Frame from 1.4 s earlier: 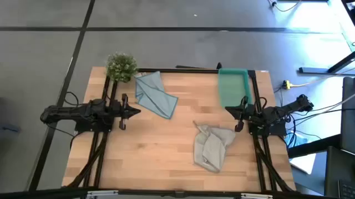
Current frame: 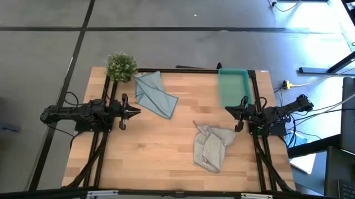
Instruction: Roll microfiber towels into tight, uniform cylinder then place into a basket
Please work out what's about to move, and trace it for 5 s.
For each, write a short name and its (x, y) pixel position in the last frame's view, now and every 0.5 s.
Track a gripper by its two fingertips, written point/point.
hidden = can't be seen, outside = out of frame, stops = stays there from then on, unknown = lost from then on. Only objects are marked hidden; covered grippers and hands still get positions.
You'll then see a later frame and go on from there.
robot's left gripper: (141, 110)/(141, 112) (141, 110)/(141, 112) (141, 110)/(141, 112) (135, 101)/(135, 103) (137, 90)/(138, 92) (149, 86)/(150, 88) (156, 91)/(157, 92) (172, 101)/(172, 101) (183, 107)/(182, 108) (192, 115)/(192, 117) (199, 123)/(198, 124)

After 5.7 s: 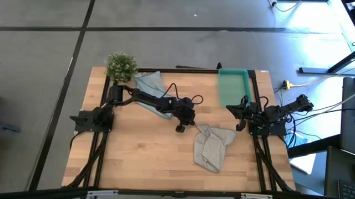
grey microfiber towel: (212, 147) (212, 147) (212, 147) (212, 147) (212, 147) (212, 146) (211, 146) (197, 131) (189, 122) stops
robot's left gripper: (195, 123)/(194, 125) (195, 121)/(195, 123) (197, 119)/(197, 120) (196, 120)/(196, 122) (198, 124)/(196, 126) (198, 125)/(197, 127) (196, 122)/(196, 122) (188, 100)/(188, 100) (177, 95)/(177, 95) stops
robot's right gripper: (226, 107)/(226, 106) (226, 107)/(226, 106) (226, 107)/(226, 106) (227, 105)/(227, 105) (227, 105)/(227, 105) (227, 105)/(227, 105) (227, 106)/(227, 105) (228, 105)/(228, 104) (211, 124)/(211, 124) (201, 131)/(201, 130) (196, 137)/(196, 134)

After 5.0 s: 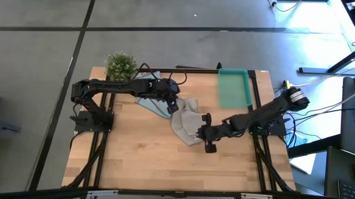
grey microfiber towel: (189, 122) (189, 122) (189, 122) (189, 122) (187, 120) (185, 114) (184, 106) (184, 97) (184, 94) (185, 108) (189, 110)
robot's left gripper: (177, 97)/(177, 97) (177, 97)/(177, 97) (177, 97)/(177, 97) (177, 97)/(177, 97) (176, 97)/(176, 97) (162, 91)/(162, 91) (158, 65)/(158, 65) (159, 49)/(159, 49) (152, 89)/(152, 89) (150, 116)/(150, 116) (160, 106)/(160, 106)
robot's right gripper: (196, 137)/(196, 134) (190, 139)/(190, 133) (192, 136)/(192, 131) (192, 135)/(192, 131) (193, 131)/(193, 131) (197, 112)/(197, 112) (213, 74)/(213, 74) (215, 57)/(215, 57) (208, 95)/(208, 95) (204, 127)/(204, 127) (210, 122)/(210, 122)

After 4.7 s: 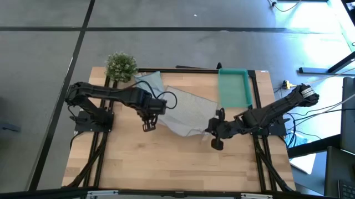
robot's left gripper: (151, 116)/(151, 116) (165, 102)/(165, 102) (167, 93)/(167, 93) (170, 88)/(170, 88) (168, 85)/(168, 86) (162, 85)/(163, 88) (171, 99)/(172, 102) (173, 112)/(173, 115) (174, 127)/(173, 129) (172, 111)/(172, 113) (170, 124)/(171, 127)
robot's right gripper: (205, 131)/(205, 131) (213, 118)/(213, 118) (216, 109)/(216, 109) (218, 105)/(218, 105) (217, 104)/(218, 103) (209, 110)/(212, 106) (207, 121)/(210, 118) (211, 124)/(214, 121) (212, 116)/(214, 113) (206, 122)/(208, 118) (205, 114)/(207, 110)

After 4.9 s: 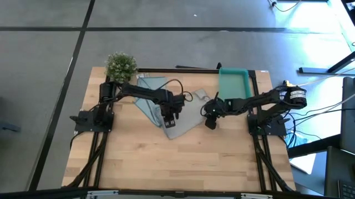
grey microfiber towel: (186, 113) (184, 116) (183, 118) (181, 120) (179, 121) (179, 121) (179, 121) (178, 120) (179, 114) (181, 108) (181, 107)
robot's left gripper: (169, 120)/(170, 122) (173, 123)/(174, 126) (166, 120)/(167, 122) (166, 133)/(166, 135) (169, 119)/(170, 121) (169, 117)/(170, 119) (168, 117)/(169, 119) (165, 117)/(166, 120) (161, 112)/(162, 115) stops
robot's right gripper: (206, 116)/(208, 112) (200, 115)/(201, 111) (198, 129)/(199, 125) (197, 119)/(198, 115) (199, 137)/(197, 132) (195, 147)/(193, 143) (192, 148)/(190, 144) (188, 141)/(188, 141) (187, 119)/(187, 119) (191, 103)/(192, 103) (195, 107)/(195, 106)

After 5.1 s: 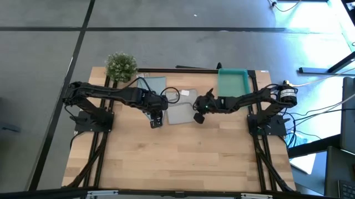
grey microfiber towel: (181, 107) (181, 107) (183, 111) (184, 120) (184, 124) (183, 123) (184, 123) (184, 124) (183, 123) stops
robot's left gripper: (160, 111)/(161, 114) (160, 111)/(161, 114) (161, 111)/(162, 114) (161, 111)/(162, 114) (161, 113)/(162, 116) (161, 114)/(162, 117) (162, 124)/(162, 127) (163, 125)/(163, 128) (167, 127)/(166, 130) (173, 131)/(172, 134) (176, 134)/(176, 136)
robot's right gripper: (195, 107)/(195, 106) (190, 111)/(191, 106) (194, 127)/(194, 122) (195, 141)/(195, 136) (196, 140)/(195, 135) (200, 141)/(199, 136) (198, 135)/(198, 135) (198, 139)/(198, 138) (195, 131)/(195, 131) (194, 128)/(194, 128) (194, 127)/(194, 127)

